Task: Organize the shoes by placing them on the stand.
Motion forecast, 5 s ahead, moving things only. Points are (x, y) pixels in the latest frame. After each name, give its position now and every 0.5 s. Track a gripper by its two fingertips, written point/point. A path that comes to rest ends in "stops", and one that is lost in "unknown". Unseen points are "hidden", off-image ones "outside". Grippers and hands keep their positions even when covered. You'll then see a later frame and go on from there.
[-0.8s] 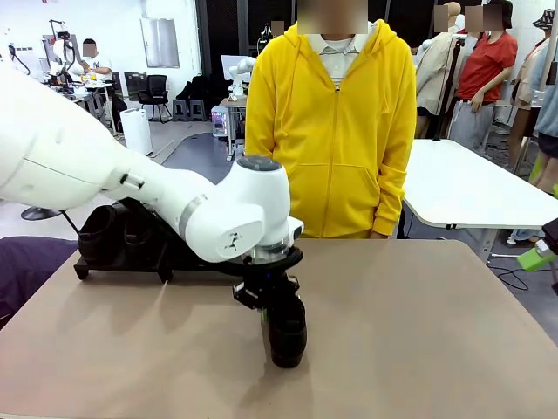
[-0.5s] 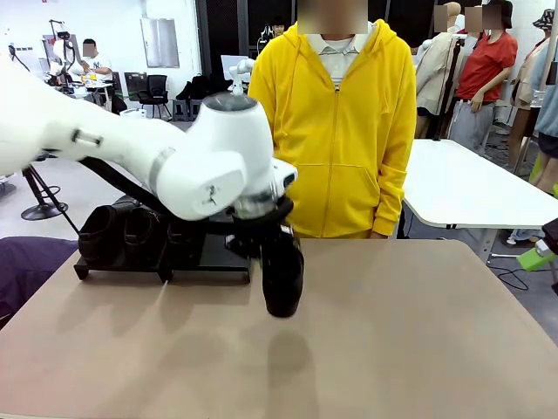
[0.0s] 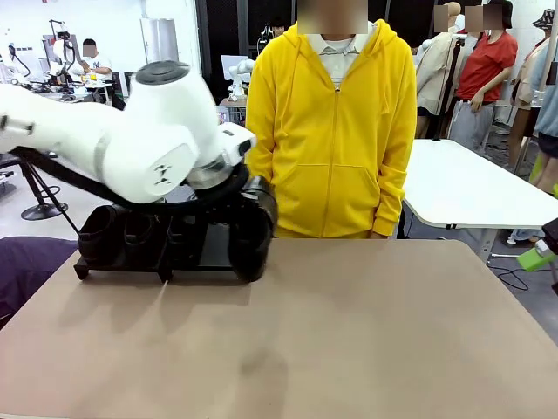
black leather shoe: (253, 229) (260, 233) (250, 229) (229, 220) (226, 220) (224, 219) (227, 225) stops
robot's left gripper: (241, 229)/(238, 229) (245, 235)/(243, 235) (241, 228)/(239, 228) (210, 219)/(208, 219) (213, 223)/(212, 223) (211, 222)/(209, 223) (219, 224)/(212, 225) (227, 220)/(204, 224) (230, 202)/(197, 206) (230, 180)/(194, 197) (158, 220)/(127, 258)

